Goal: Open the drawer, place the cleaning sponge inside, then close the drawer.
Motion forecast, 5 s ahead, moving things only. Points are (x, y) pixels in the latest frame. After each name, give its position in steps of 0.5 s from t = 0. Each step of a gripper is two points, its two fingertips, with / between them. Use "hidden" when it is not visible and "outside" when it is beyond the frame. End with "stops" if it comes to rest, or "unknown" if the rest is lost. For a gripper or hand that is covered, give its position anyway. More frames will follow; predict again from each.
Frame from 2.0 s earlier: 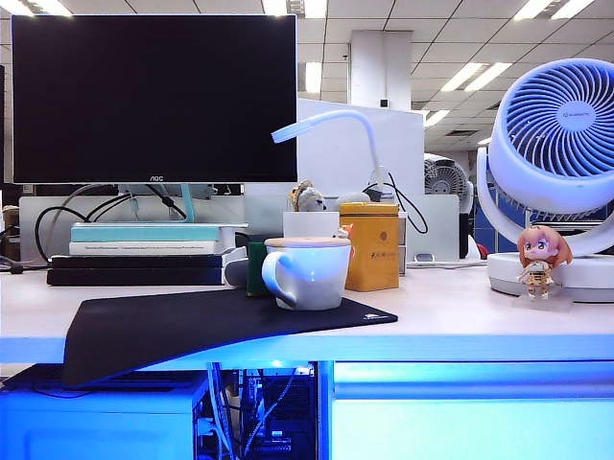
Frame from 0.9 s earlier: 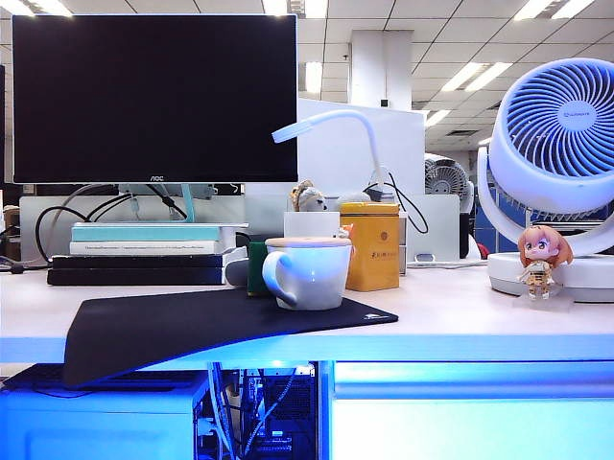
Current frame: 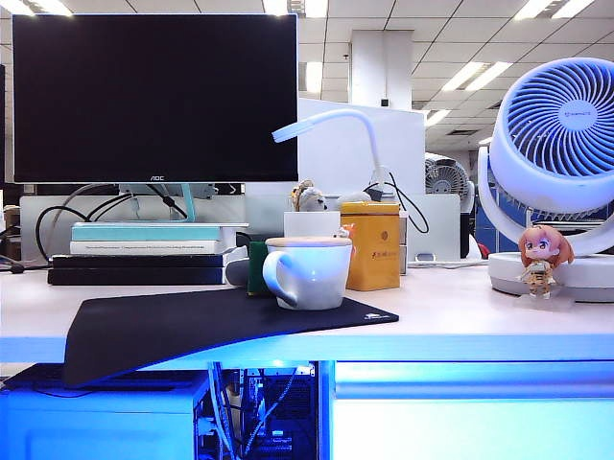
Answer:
robot's right gripper: outside (564, 29)/(566, 31) (560, 107)/(562, 110) (588, 182)/(590, 185) outside outside outside outside outside outside outside

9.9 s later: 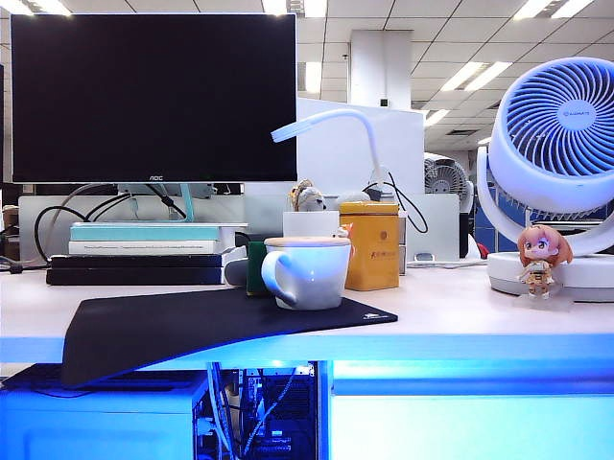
robot's right gripper: outside outside outside outside (609, 290)/outside outside outside outside outside outside (598, 183)/(601, 184)

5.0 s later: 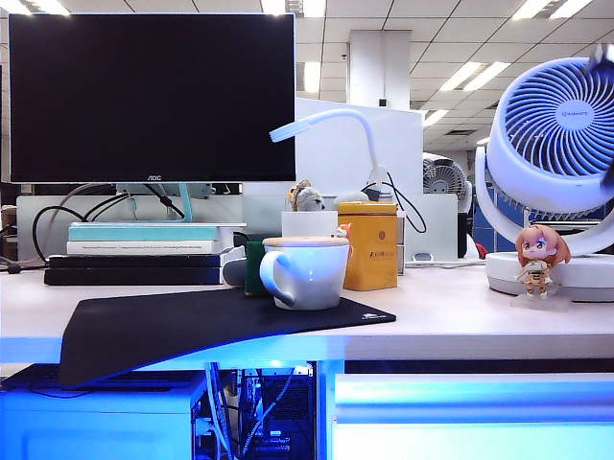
robot's right gripper: (598, 184)/(601, 186) (566, 302)/(569, 303) (567, 375)/(570, 376) (573, 383)/(576, 384) (603, 416)/(606, 416) outside outside outside outside outside (598, 355)/(601, 356)

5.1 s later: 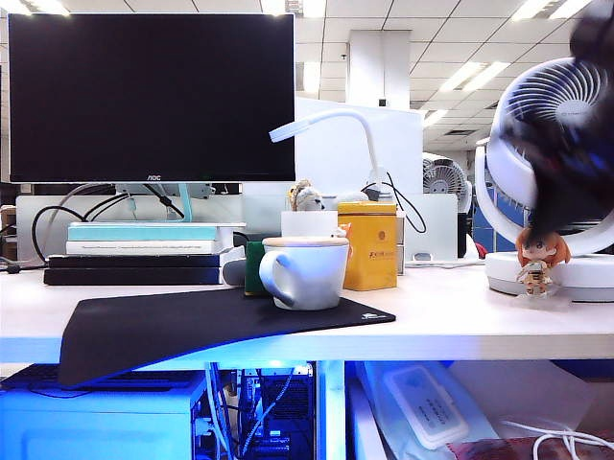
green and yellow sponge: (280, 267) (280, 267) (280, 267) (280, 267) (280, 267) (280, 267) (280, 267) (277, 267) (273, 245) (262, 144) (383, 105)
robot's left gripper: outside outside (194, 89)/(240, 75) (180, 191)/(231, 186) (218, 235)/(249, 222) (239, 262)/(268, 247) (248, 274)/(276, 260) (262, 265)/(264, 264) (258, 239)/(260, 238) (247, 142)/(249, 141) (351, 81)/(353, 79)
robot's right gripper: (536, 266)/(538, 267) (475, 76)/(477, 77) outside outside outside outside outside outside outside outside outside

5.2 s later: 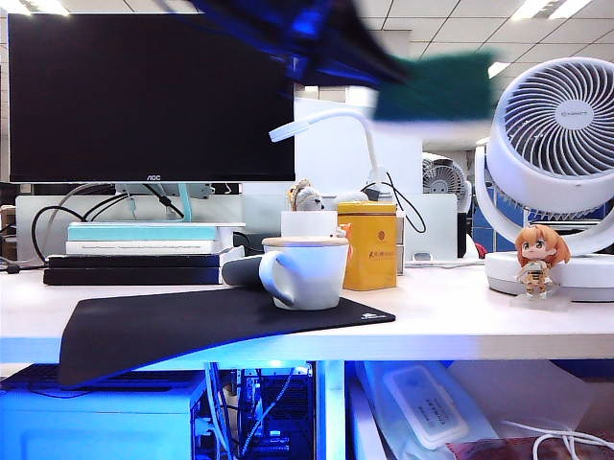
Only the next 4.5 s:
green and yellow sponge: (434, 92) (500, 312) (492, 433) (451, 446) (443, 447) stops
robot's left gripper: (401, 90)/(404, 86) (499, 322)/(503, 320) (470, 393)/(530, 371) (471, 390)/(535, 364) (516, 275)/(520, 273) outside outside outside outside outside

